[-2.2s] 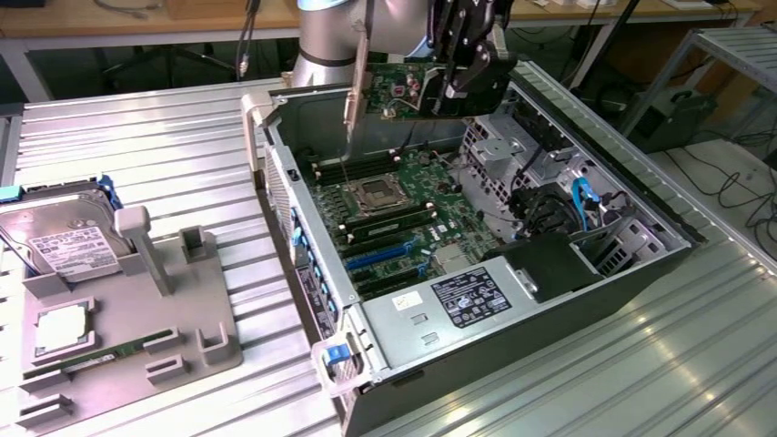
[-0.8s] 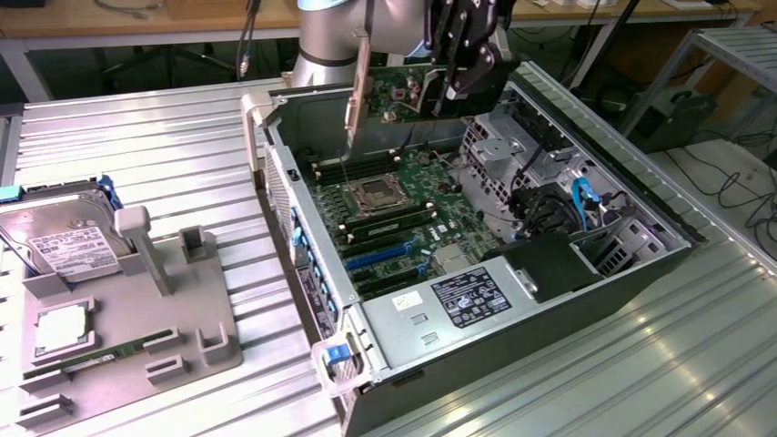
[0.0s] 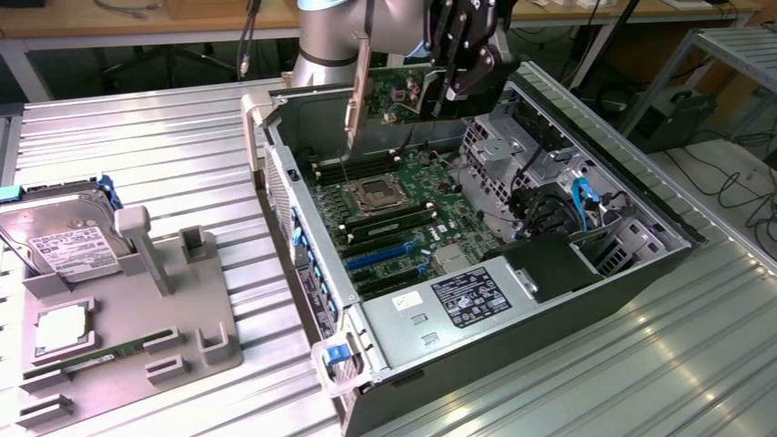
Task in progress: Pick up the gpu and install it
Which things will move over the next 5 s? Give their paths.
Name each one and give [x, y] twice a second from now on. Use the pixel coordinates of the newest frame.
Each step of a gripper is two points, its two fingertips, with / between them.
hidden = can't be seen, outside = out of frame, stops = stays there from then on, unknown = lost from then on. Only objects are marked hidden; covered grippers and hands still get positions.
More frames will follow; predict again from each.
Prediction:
green graphics card: [430, 92] [429, 94] [429, 96] [429, 97] [429, 99] [429, 101] [428, 102] [427, 105] [426, 107] stops
gripper: [435, 104]/[442, 115] [434, 105]/[442, 116] [434, 106]/[441, 118] [433, 108]/[441, 119] [433, 110]/[440, 121] [432, 112]/[440, 123] [432, 114]/[439, 125] [431, 116]/[439, 127] [431, 117]/[438, 129] stops

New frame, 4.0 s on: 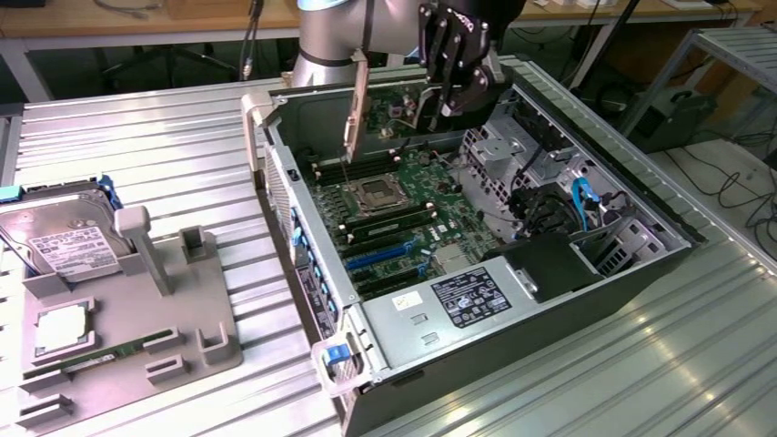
green graphics card: [426, 107] [426, 109] [425, 112] [424, 114] [424, 117] [424, 119] [423, 122] [422, 124] [422, 126] [422, 130] [421, 133]
gripper: [431, 117]/[438, 129] [430, 120]/[437, 131] [429, 122]/[437, 133] [429, 124]/[436, 135] [428, 125]/[436, 137] [428, 127]/[436, 139] [429, 129]/[436, 141] [429, 131]/[436, 143] stops

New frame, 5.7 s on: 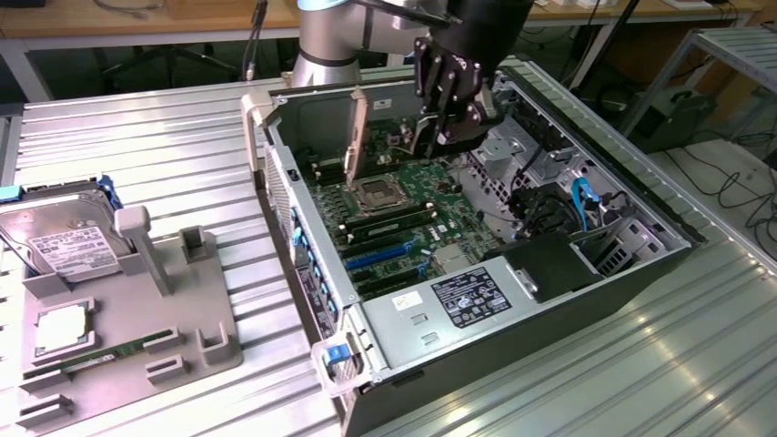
green graphics card: [420, 138] [417, 146] [415, 153] [412, 161] [410, 167] [407, 173] [405, 179] [402, 185] [401, 190] [400, 196] [398, 202]
gripper: [426, 143]/[434, 155] [425, 150]/[432, 161] [421, 158]/[428, 169] [418, 163]/[425, 174] [416, 169]/[423, 180] [414, 175]/[421, 185] [410, 181]/[417, 191] [406, 187]/[412, 198] [406, 195]/[413, 206] [407, 199]/[413, 210] [404, 204]/[411, 215]

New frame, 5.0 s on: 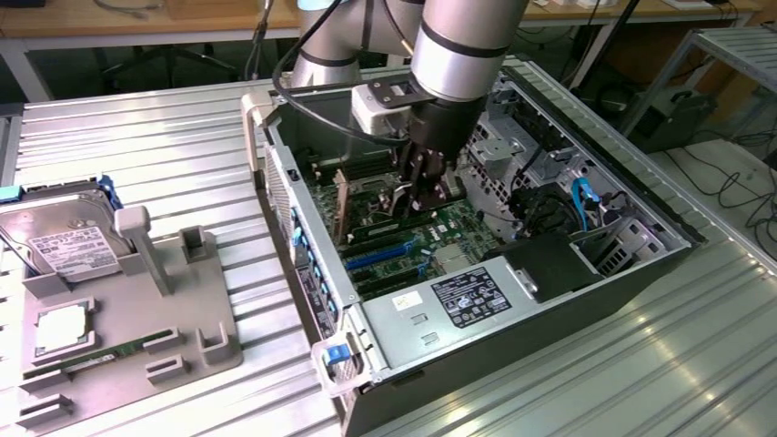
green graphics card: [398, 202] [396, 207] [394, 212] [390, 217] [388, 222] [385, 228] [382, 232] [379, 235] stops
gripper: [404, 204]/[411, 215] [403, 208]/[409, 219] [402, 212]/[408, 223] [397, 217]/[403, 228] [397, 221]/[403, 231] [393, 226]/[398, 236] [390, 231]/[396, 242] [387, 234]/[393, 245] stops

